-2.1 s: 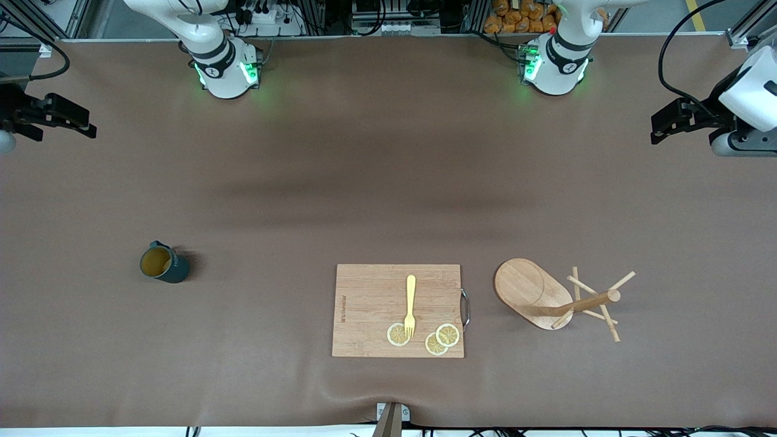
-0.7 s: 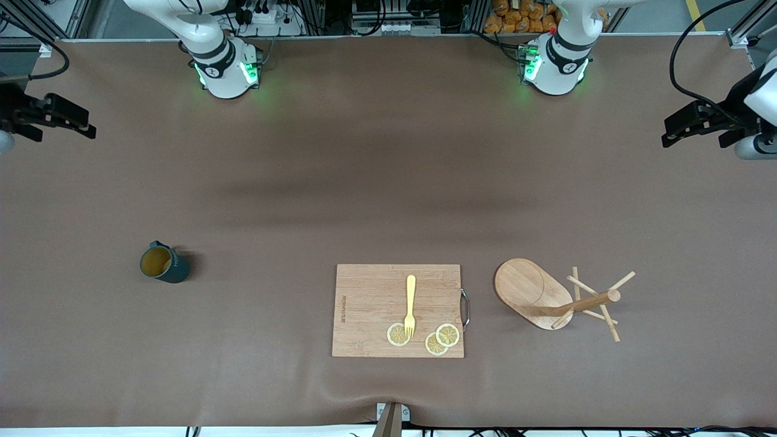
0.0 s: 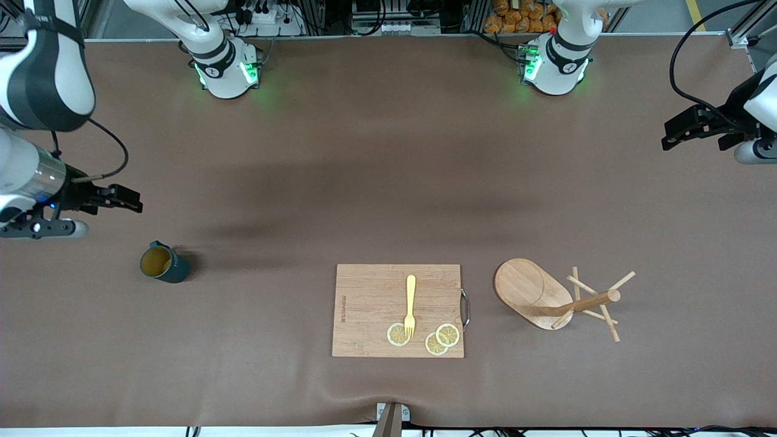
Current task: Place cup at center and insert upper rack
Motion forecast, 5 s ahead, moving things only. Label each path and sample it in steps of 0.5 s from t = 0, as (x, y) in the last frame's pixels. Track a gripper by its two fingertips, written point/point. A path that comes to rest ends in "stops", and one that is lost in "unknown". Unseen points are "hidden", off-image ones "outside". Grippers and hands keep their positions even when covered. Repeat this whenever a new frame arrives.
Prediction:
dark teal mug: (164, 263) (164, 263) (164, 263) (164, 263) (164, 263) (168, 266) (171, 269) (184, 276) (246, 252) (304, 226) (349, 195)
robot's right gripper: (97, 210)/(138, 208) (115, 231)/(153, 230) (137, 254)/(173, 253) (147, 263)/(181, 263) (155, 265)/(185, 264) (176, 265)/(178, 265) (176, 267)/(178, 267) (191, 270)/(193, 270) (252, 250)/(253, 250) (316, 222)/(318, 221) (360, 187)/(362, 187)

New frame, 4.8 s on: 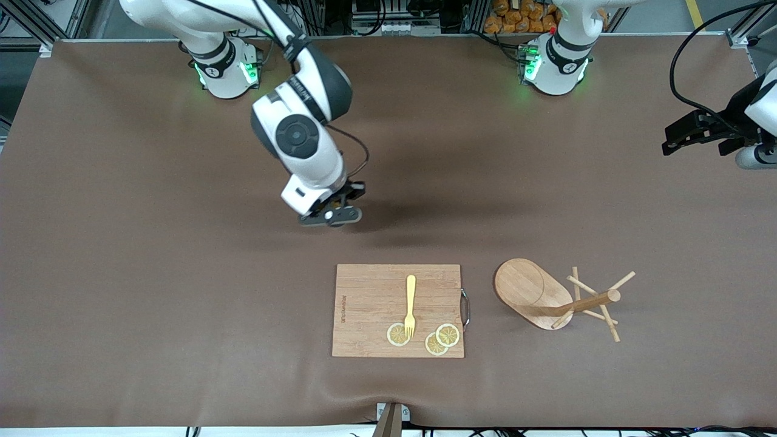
dark teal mug: (335, 208) (376, 170) (392, 161) (400, 160) stops
robot's left gripper: (666, 151)/(718, 151) (665, 153)/(717, 152) (664, 161)/(715, 160) (662, 164)/(712, 164) (660, 164)/(710, 164) (659, 164)/(710, 163) (639, 147)/(689, 147) (612, 123)/(662, 117) (513, 95)/(561, 84) (429, 70)/(472, 56) (397, 67)/(435, 51)
robot's right gripper: (343, 201)/(344, 201) (388, 161)/(390, 161) (405, 158)/(406, 158) (409, 155)/(410, 155) (414, 153)/(416, 152) (407, 155)/(422, 154) (403, 157)/(436, 153) (358, 157)/(398, 153) (229, 170)/(274, 171) (98, 170)/(149, 170) (32, 171)/(85, 171)

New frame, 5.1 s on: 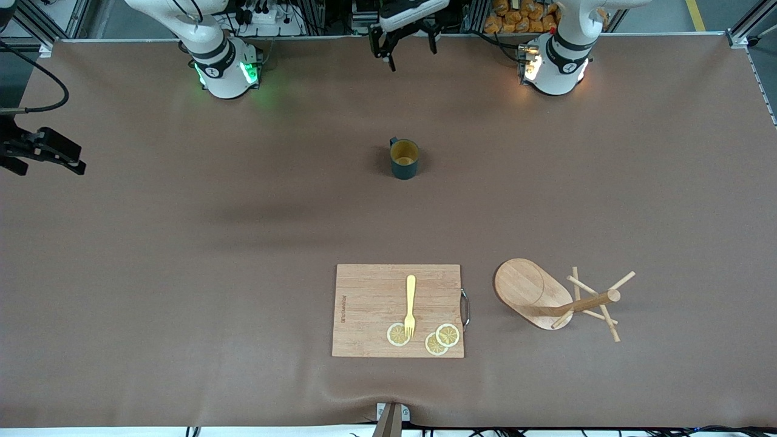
dark teal mug: (404, 159) (404, 159) (404, 159) (404, 159) (404, 159) (404, 159) (404, 160) (401, 169) (396, 172) (391, 172) (386, 171)
robot's left gripper: (395, 68)/(432, 52) (371, 97)/(400, 80) (380, 116)/(404, 97) (378, 134)/(403, 121) (380, 144)/(405, 132) (384, 153)/(407, 142) (389, 157)/(406, 149) (389, 163)/(400, 158) (387, 163)/(393, 161) (373, 162)/(379, 159) (369, 162)/(375, 158)
robot's right gripper: (28, 171)/(82, 170) (23, 169)/(78, 167) (36, 170)/(88, 167) (42, 170)/(90, 167) (45, 172)/(93, 169) (45, 173)/(93, 169) (39, 165)/(90, 163) (38, 163)/(88, 161) (41, 162)/(90, 161) (38, 161)/(87, 160) (33, 161)/(82, 160)

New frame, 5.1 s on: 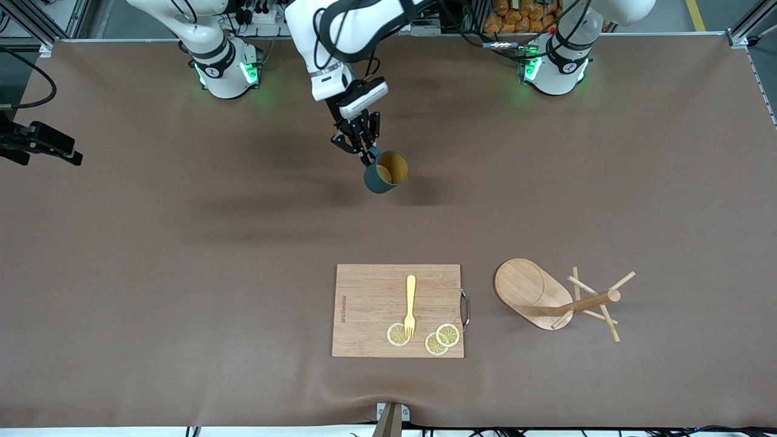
dark teal mug: (385, 171) (401, 188) (431, 213) (468, 238) (518, 261) (542, 271) (551, 273) (566, 276) stops
robot's left gripper: (368, 162)/(373, 158) (382, 179)/(387, 174) (414, 204)/(418, 197) (457, 231)/(460, 223) (518, 256)/(518, 246) (545, 269)/(544, 259) (564, 269)/(563, 259) (574, 273)/(573, 264) (578, 276)/(578, 267) stops

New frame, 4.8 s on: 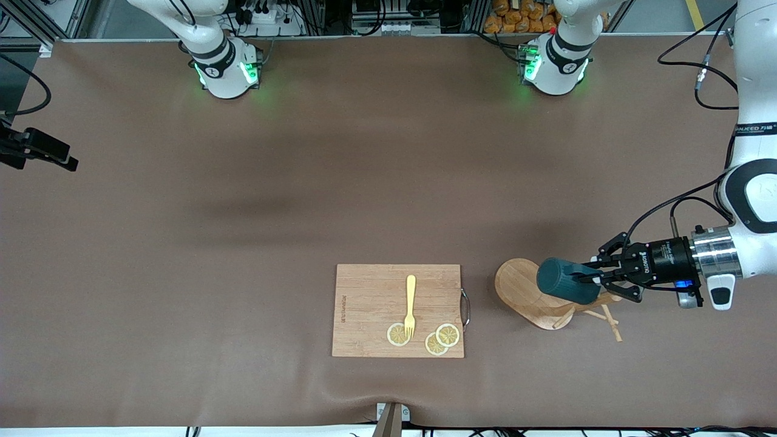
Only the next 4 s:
robot's left gripper: (580, 279)/(579, 270) (581, 280)/(579, 270) (584, 282)/(582, 266) (593, 291)/(588, 250) (621, 268)/(617, 226) (627, 231)/(635, 197) (650, 196)/(684, 180) (687, 171)/(730, 161) (681, 159)/(727, 152)
robot's right gripper: (25, 164)/(74, 166) (26, 165)/(75, 166) (34, 164)/(83, 164) (34, 159)/(86, 159) (39, 156)/(90, 156) stops

